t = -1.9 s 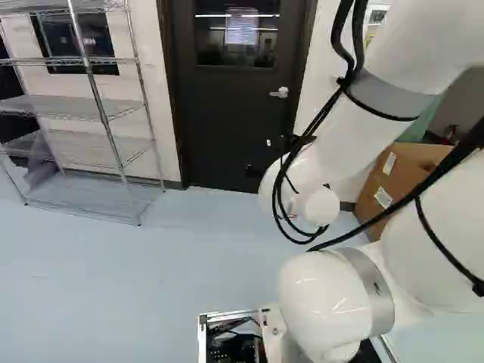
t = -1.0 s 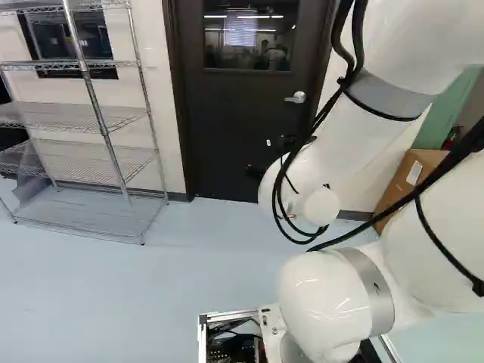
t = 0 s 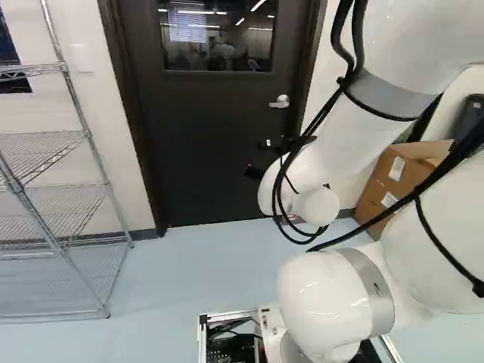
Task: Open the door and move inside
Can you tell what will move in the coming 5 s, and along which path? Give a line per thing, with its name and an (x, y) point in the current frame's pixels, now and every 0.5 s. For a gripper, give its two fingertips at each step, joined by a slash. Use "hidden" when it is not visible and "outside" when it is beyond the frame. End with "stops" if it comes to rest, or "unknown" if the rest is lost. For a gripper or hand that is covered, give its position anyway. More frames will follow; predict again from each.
dark door with window: (213, 107) (192, 116) (180, 124) stops
robot's right gripper: (250, 164)/(283, 163) (250, 164)/(283, 163) (250, 164)/(283, 163) (250, 164)/(283, 163) (250, 163)/(282, 161) (249, 155)/(280, 154) (248, 143)/(280, 143) (251, 134)/(282, 133) (256, 130)/(287, 131) (258, 124)/(290, 125) (259, 115)/(291, 116)

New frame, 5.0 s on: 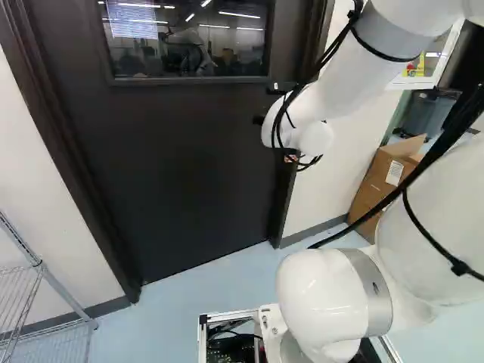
dark door with window: (180, 127) (180, 127) (180, 127) (180, 127) (180, 127) (180, 127) (180, 127) (179, 126) (178, 124) (177, 123) (173, 120)
robot's right gripper: (259, 115)/(291, 116) (255, 110)/(287, 109) (250, 111)/(281, 108) (244, 112)/(274, 106) (241, 114)/(270, 106) (241, 122)/(269, 115) (240, 130)/(268, 123) (239, 135)/(265, 129) (238, 140)/(263, 134) (229, 144)/(253, 137) (221, 139)/(243, 132)

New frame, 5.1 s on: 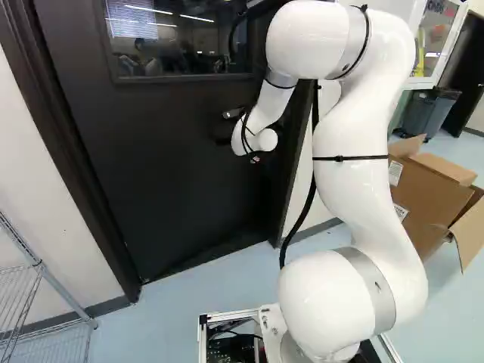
dark door with window: (172, 119) (166, 118) (161, 116) (158, 115) stops
robot's right gripper: (219, 138)/(241, 131) (211, 133)/(233, 126) (204, 130)/(224, 122) (198, 128)/(218, 120) (199, 128)/(219, 120) (205, 130)/(226, 122) (212, 133)/(234, 125) (219, 135)/(242, 128) (224, 139)/(247, 131) (228, 143)/(253, 135) (233, 147)/(259, 139)

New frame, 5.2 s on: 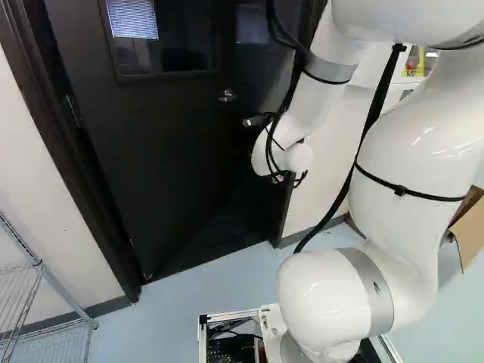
dark door with window: (156, 114) (156, 114) (156, 114) (155, 114) (157, 115) (162, 116) (154, 120) (147, 126) (148, 132) stops
robot's right gripper: (235, 148)/(261, 141) (238, 153)/(266, 146) stops

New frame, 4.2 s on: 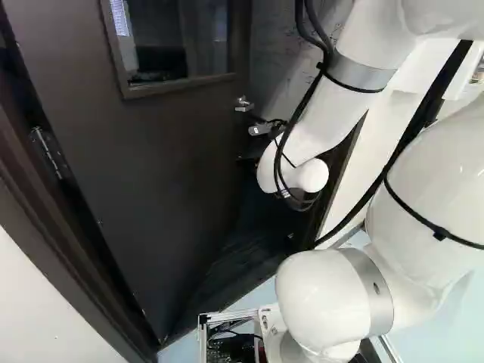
robot's right gripper: (240, 156)/(269, 149) (240, 156)/(269, 149) (238, 155)/(267, 149) (235, 153)/(265, 148) (233, 151)/(263, 148) (231, 150)/(261, 149) (228, 150)/(258, 151) (223, 150)/(254, 153) (216, 151)/(247, 154) (205, 151)/(236, 154) (193, 152)/(225, 153)

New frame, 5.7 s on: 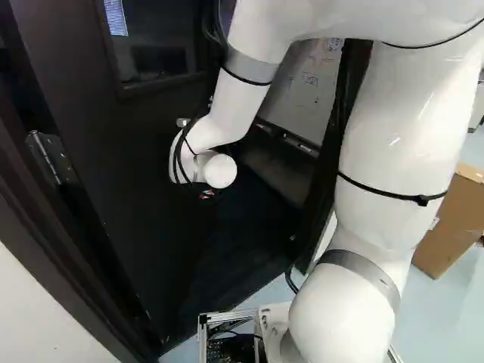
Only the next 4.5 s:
dark door with window: (132, 134) (122, 133) (110, 135) (98, 139) (85, 144) (73, 151) (68, 154) (63, 157) stops
robot's right gripper: (175, 154)/(208, 153) (162, 155)/(195, 153) (145, 156)/(180, 153) (132, 158)/(168, 153) (117, 161)/(154, 152) (100, 164)/(138, 151) (96, 163)/(134, 149) (125, 152)/(161, 146) (145, 147)/(179, 145) (159, 145)/(191, 143)

